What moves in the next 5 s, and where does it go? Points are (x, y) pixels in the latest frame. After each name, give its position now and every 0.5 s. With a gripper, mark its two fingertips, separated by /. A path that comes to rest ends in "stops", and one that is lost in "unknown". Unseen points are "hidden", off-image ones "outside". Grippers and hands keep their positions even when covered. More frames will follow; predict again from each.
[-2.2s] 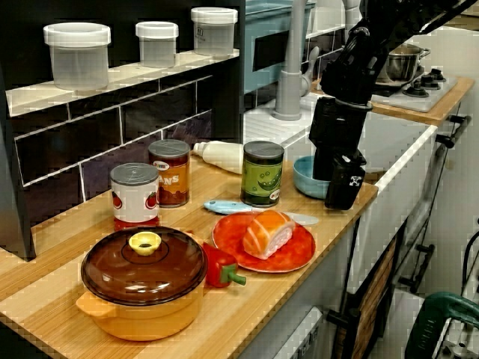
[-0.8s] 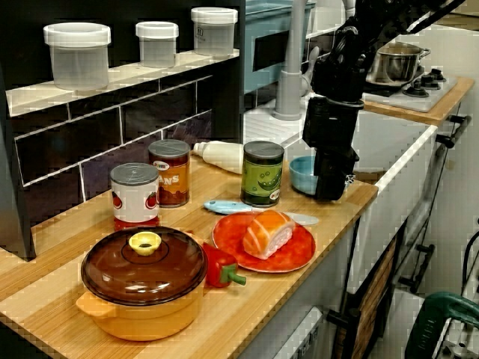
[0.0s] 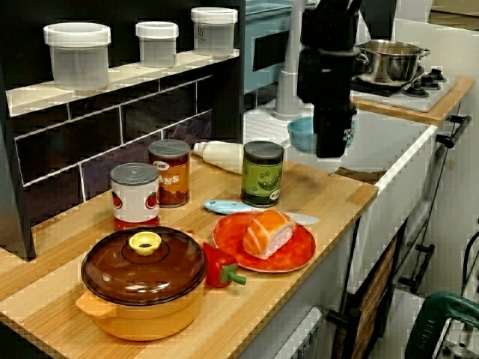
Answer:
blue bowl: (320, 136) (311, 109) (297, 94) (278, 99) (272, 113) (269, 121) (268, 126) (263, 128) (258, 130) stops
black robot gripper: (323, 144)/(329, 156) (313, 118)/(319, 130) (298, 104)/(304, 117) (280, 110)/(284, 123) (272, 124)/(277, 137) (269, 133)/(273, 146) (268, 137)/(272, 150) (264, 139)/(268, 153) (260, 141)/(263, 155) (261, 137)/(270, 159) (263, 133)/(277, 163)

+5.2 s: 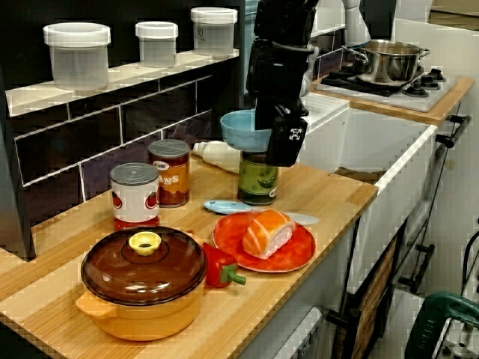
black robot gripper: (263, 131)/(280, 165) (266, 122)/(284, 154) (269, 114)/(287, 143) (272, 106)/(291, 132) (281, 125)/(306, 150) (289, 151)/(320, 175) (284, 171)/(320, 195) (276, 181)/(313, 207) (268, 190)/(305, 218) (260, 198)/(295, 226) (251, 206)/(285, 232)

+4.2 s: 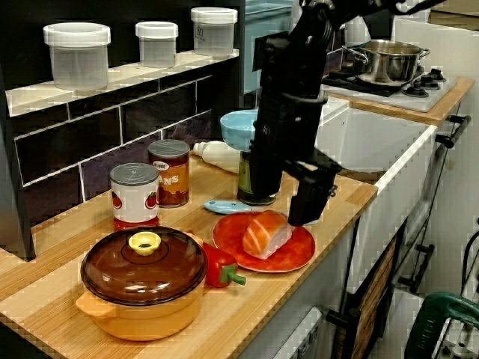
salmon sushi piece: (268, 234) (263, 232) (260, 231) (260, 231) (259, 231) (258, 230) (255, 214) (251, 194) (259, 165) (260, 150) (261, 135)
black robot gripper: (265, 194)/(302, 223) (257, 202)/(291, 228) (252, 207)/(285, 232) (252, 210)/(283, 235) (253, 216)/(281, 239) (253, 221)/(278, 243) (249, 206)/(274, 228) (244, 186)/(269, 207) (254, 156)/(279, 177) (255, 141)/(280, 162) (256, 126)/(280, 147)

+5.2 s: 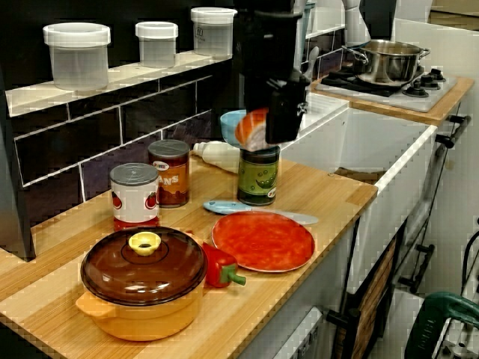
salmon sushi piece: (261, 129) (262, 111) (266, 96) (265, 92) (257, 92) (258, 102) (258, 110) (257, 116) (256, 122) stops
black robot gripper: (257, 120)/(281, 141) (259, 104)/(282, 125) (263, 90)/(285, 110) (261, 86)/(282, 105) (252, 85)/(272, 105) (254, 95)/(273, 115) (255, 101)/(274, 121) (253, 103)/(275, 122) stops

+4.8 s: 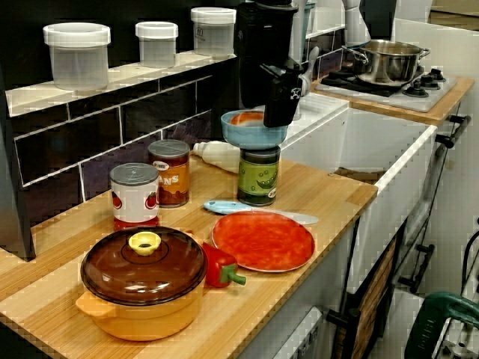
black robot gripper: (252, 105)/(277, 126) (253, 98)/(280, 118) (253, 93)/(281, 114) (252, 93)/(280, 116) (245, 116)/(274, 143) (237, 145)/(267, 175) (209, 165)/(241, 197) (180, 181)/(212, 215) (164, 186)/(196, 222) (154, 198)/(188, 236) (150, 214)/(183, 255)

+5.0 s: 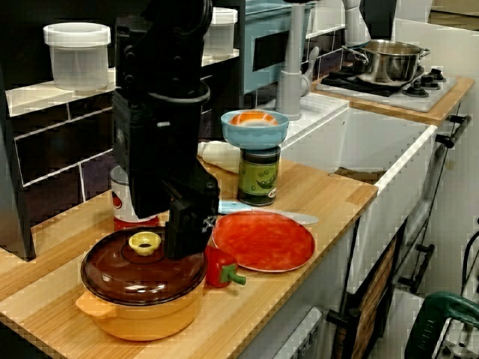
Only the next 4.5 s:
brown transparent lid with yellow knob: (144, 266) (144, 266) (144, 266) (144, 266) (144, 266) (144, 265) (143, 263) (142, 262) (142, 254) (145, 237)
black robot gripper: (150, 214)/(183, 255) (141, 219)/(175, 259) (132, 223)/(166, 263) (127, 225)/(162, 265) (126, 225)/(160, 264) (127, 227)/(158, 262) (128, 230)/(155, 260) (129, 234)/(152, 257) (131, 229)/(150, 249) (132, 211)/(152, 231)

